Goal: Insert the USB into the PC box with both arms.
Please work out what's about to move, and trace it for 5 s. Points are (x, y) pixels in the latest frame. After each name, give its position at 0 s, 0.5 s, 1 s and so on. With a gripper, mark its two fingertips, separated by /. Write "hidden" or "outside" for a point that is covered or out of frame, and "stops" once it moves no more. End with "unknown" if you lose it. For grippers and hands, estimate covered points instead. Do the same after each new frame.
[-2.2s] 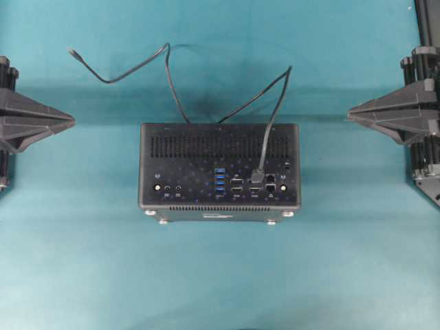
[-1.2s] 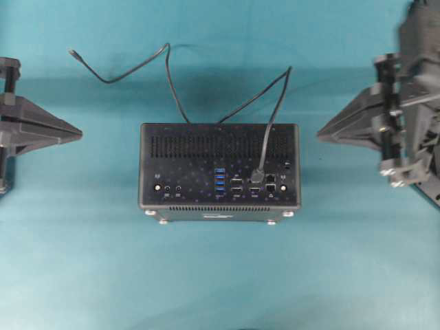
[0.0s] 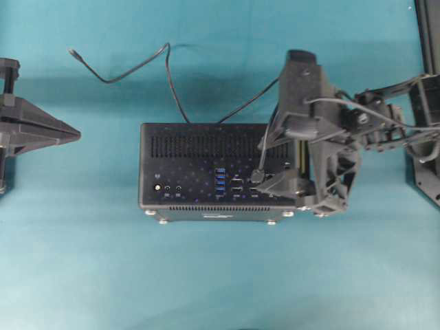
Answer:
black USB cable: (187, 109) (187, 109) (187, 108) (186, 108) (186, 105) (182, 101) (179, 100) stops
robot's left gripper: (83, 134)/(83, 137) (83, 134)/(83, 137) (81, 133)/(80, 136) (80, 133)/(79, 136) (79, 133)/(79, 136) (79, 133)/(79, 136) (78, 133)/(78, 136) (76, 132)/(75, 135) stops
robot's right gripper: (262, 193)/(263, 145) (257, 191)/(259, 150) (257, 191)/(258, 163) (256, 182)/(257, 171) (258, 175)/(258, 169) (236, 163)/(236, 157) (218, 163)/(218, 157) (220, 163)/(220, 157) (220, 163)/(220, 157) (219, 165)/(219, 159) (220, 169)/(220, 163)

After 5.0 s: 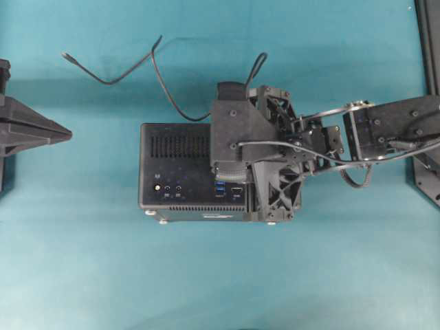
robot's right gripper: (220, 169)/(220, 163) (222, 172)/(222, 166) (221, 171)/(221, 166) (220, 168)/(221, 162) (221, 175)/(221, 169) (222, 185)/(222, 155) (223, 178)/(223, 139) (215, 167)/(215, 153) (222, 169)/(222, 166) (223, 163)/(223, 160) (225, 171)/(225, 168)

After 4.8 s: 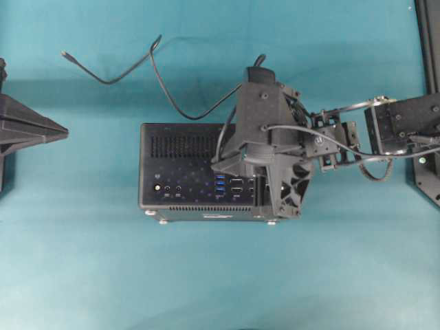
robot's left gripper: (69, 131)/(69, 134) (69, 130)/(68, 133) (69, 131)/(68, 133) (69, 130)/(68, 133) (69, 130)/(68, 133) (69, 130)/(68, 133) (68, 130)/(68, 133) (68, 130)/(68, 133) (68, 130)/(67, 133) (66, 132)/(65, 135) (60, 131)/(59, 134)
robot's right gripper: (224, 165)/(224, 162) (224, 167)/(224, 164) (225, 172)/(225, 169) (227, 165)/(227, 162) (227, 166)/(227, 163) (224, 167)/(224, 164) (224, 171)/(224, 168) (223, 181)/(224, 159) (233, 187)/(235, 153) (272, 179)/(272, 143) (306, 171)/(304, 134)

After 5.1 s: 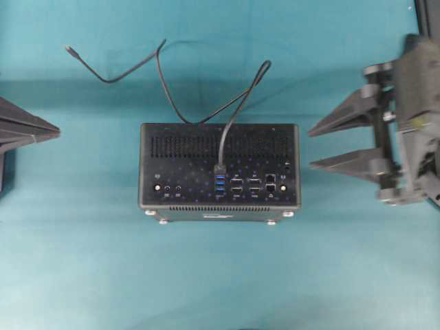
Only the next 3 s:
robot's left gripper: (58, 130)/(58, 133) (72, 136)/(72, 139) (87, 133)/(87, 136) (102, 120)/(102, 123) (113, 129)/(113, 132) (115, 118)/(115, 121) (118, 118)/(118, 121)
robot's right gripper: (314, 169)/(311, 132) (340, 154)/(338, 118) (352, 151)/(350, 116) stops

